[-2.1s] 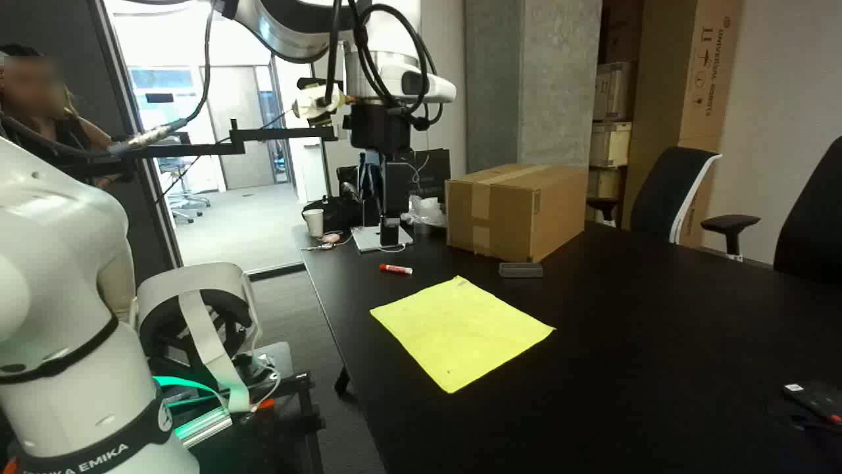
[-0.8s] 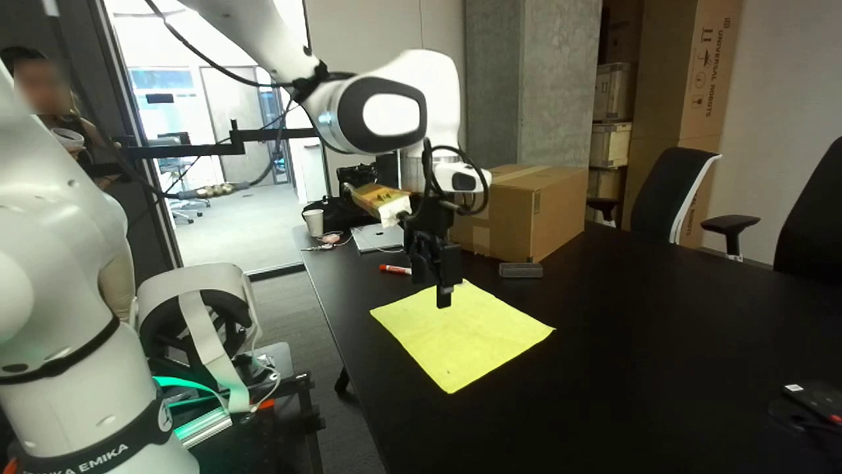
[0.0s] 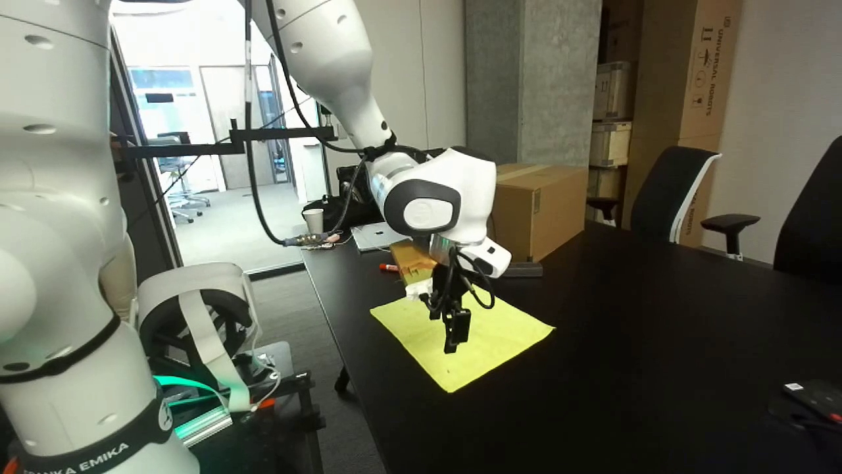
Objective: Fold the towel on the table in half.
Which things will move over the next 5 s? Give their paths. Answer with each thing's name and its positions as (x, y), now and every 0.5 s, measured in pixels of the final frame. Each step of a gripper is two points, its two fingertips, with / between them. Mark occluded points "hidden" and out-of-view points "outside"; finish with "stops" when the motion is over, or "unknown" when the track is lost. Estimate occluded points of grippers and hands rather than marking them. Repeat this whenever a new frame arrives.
gripper: (450, 352)/(435, 321) (435, 368)/(423, 336) (441, 383)/(429, 350) (447, 396)/(436, 362) (448, 396)/(439, 363) (450, 385)/(444, 368) (452, 379)/(449, 371) (456, 378)/(455, 376) (458, 371)/(458, 370) (473, 347)/(472, 346) (489, 320)/(488, 319)

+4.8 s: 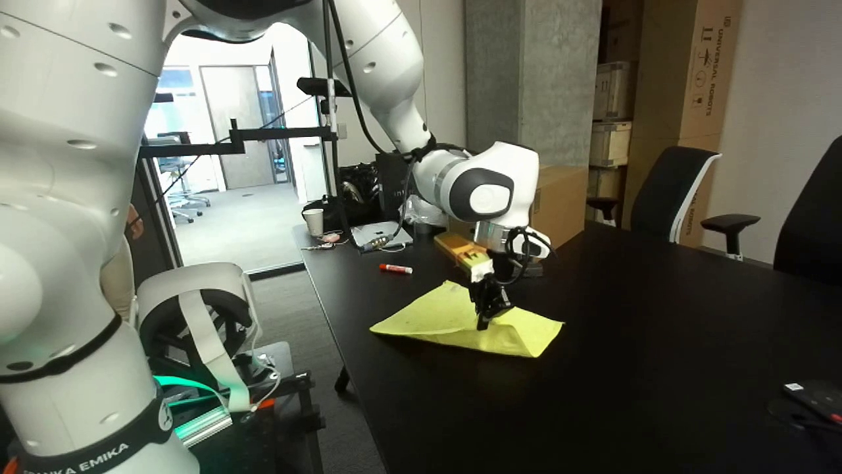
yellow towel: (468, 324) (472, 320) (477, 318) (483, 315) stops
gripper: (483, 330)/(481, 329) (496, 310)/(495, 309) (501, 301)/(500, 301) (508, 291)/(506, 290) (516, 294)/(515, 293) (525, 292)/(524, 291) (538, 296)/(524, 286) (530, 295)/(502, 282) (516, 283)/(485, 273) (497, 290)/(464, 281) (489, 294)/(455, 288)

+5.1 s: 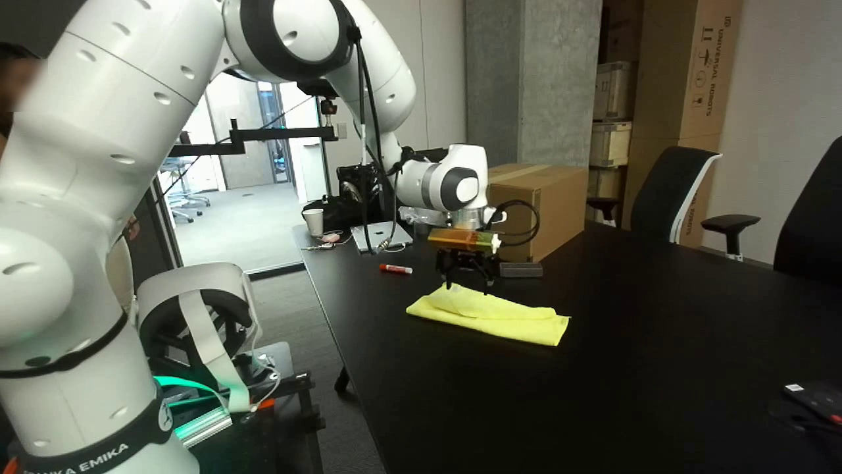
gripper: (486, 293)/(451, 289) (476, 290)/(441, 288) (472, 292)/(437, 290) (466, 299)/(432, 297) (467, 303)/(434, 300) (469, 307)/(436, 303) (474, 316)/(440, 312) (476, 313)/(443, 309) (470, 315)/(450, 312) (465, 312)/(464, 311) (468, 303)/(467, 303)

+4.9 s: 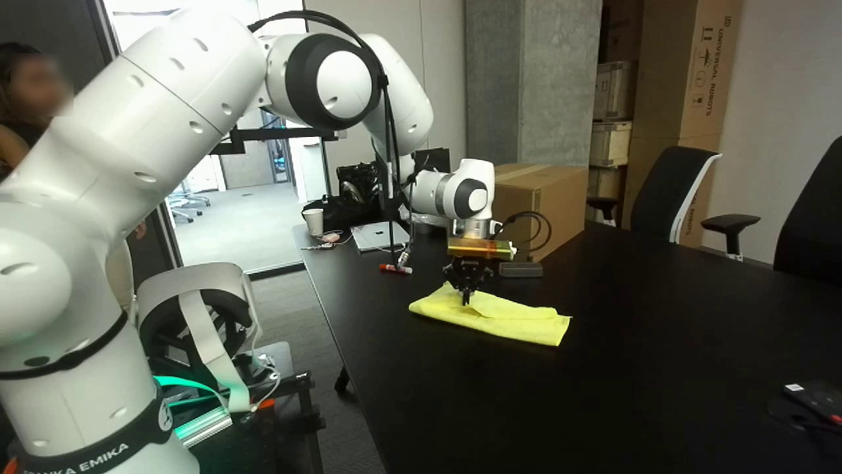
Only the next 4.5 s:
yellow towel: (489, 316) (489, 314) (489, 309) (489, 304) (482, 299) (483, 302) stops
gripper: (467, 305)/(466, 305) (469, 292)/(468, 292) (474, 279)/(473, 279) (476, 269)/(475, 269) (468, 266)/(467, 266) (479, 264)/(468, 264) (518, 264)/(489, 265) (575, 285)/(536, 285) (572, 293)/(531, 288) (523, 286)/(487, 278)

